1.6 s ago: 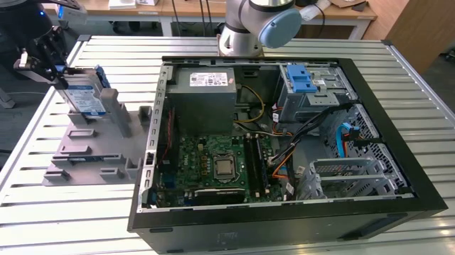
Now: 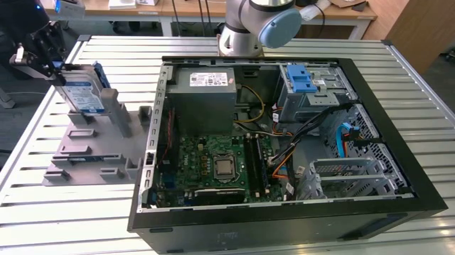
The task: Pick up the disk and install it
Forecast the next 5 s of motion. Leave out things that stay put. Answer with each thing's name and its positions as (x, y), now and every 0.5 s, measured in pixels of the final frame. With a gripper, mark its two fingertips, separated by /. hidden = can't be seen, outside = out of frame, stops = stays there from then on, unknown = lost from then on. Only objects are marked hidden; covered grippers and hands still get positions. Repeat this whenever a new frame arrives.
hard disk in blue caddy: (87, 91) (86, 89) (85, 88) (84, 87) (84, 86) (83, 85) (82, 84) (81, 82) (81, 81) stops
gripper: (66, 79)/(61, 87) (65, 77)/(60, 86) (64, 76)/(60, 85) (64, 75)/(59, 84) (63, 74)/(58, 83) (62, 73)/(57, 82) (62, 72)/(57, 80) (61, 70)/(56, 79) (60, 69)/(55, 78) stops

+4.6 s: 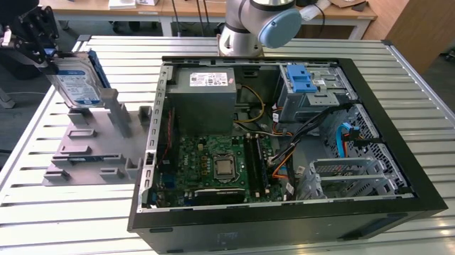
hard disk in blue caddy: (80, 80) (79, 79) (78, 77) (77, 76) (77, 75) (77, 74) (76, 73) (75, 71) (74, 70) (74, 68) (73, 67)
gripper: (59, 67)/(54, 76) (58, 66)/(53, 75) (57, 65)/(52, 73) (56, 63)/(51, 72) (56, 62)/(50, 71) (55, 61)/(49, 69) (54, 59)/(48, 68) (53, 58)/(47, 66) (52, 56)/(46, 65) (50, 54)/(45, 63) (49, 52)/(43, 61)

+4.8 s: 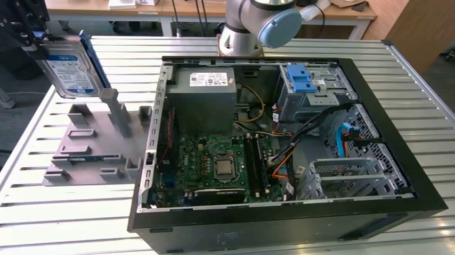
hard disk in blue caddy: (73, 67) (72, 65) (71, 63) (70, 61) (69, 59) (68, 57) (67, 55) (66, 53) stops
gripper: (50, 53)/(44, 61) (48, 51)/(42, 59) (47, 49)/(41, 57) (46, 47)/(40, 55) (45, 45)/(38, 53) (43, 43)/(37, 51) (42, 40)/(35, 49) (40, 38)/(34, 47) stops

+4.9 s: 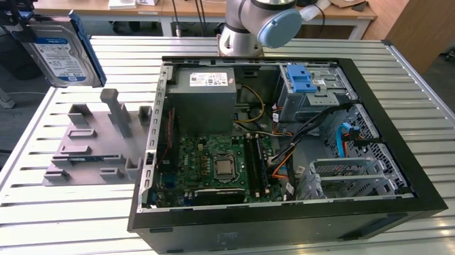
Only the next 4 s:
hard disk in blue caddy: (63, 52) (63, 51) (62, 49) (61, 48) (59, 45) (58, 43) (56, 40) (54, 37) (53, 34)
gripper: (38, 36)/(31, 45) (38, 36)/(31, 44) (37, 34)/(29, 42) (35, 31)/(27, 39) (33, 28)/(25, 36) (31, 25)/(23, 33) (29, 21)/(21, 30) (26, 18)/(19, 26) (24, 14)/(16, 23)

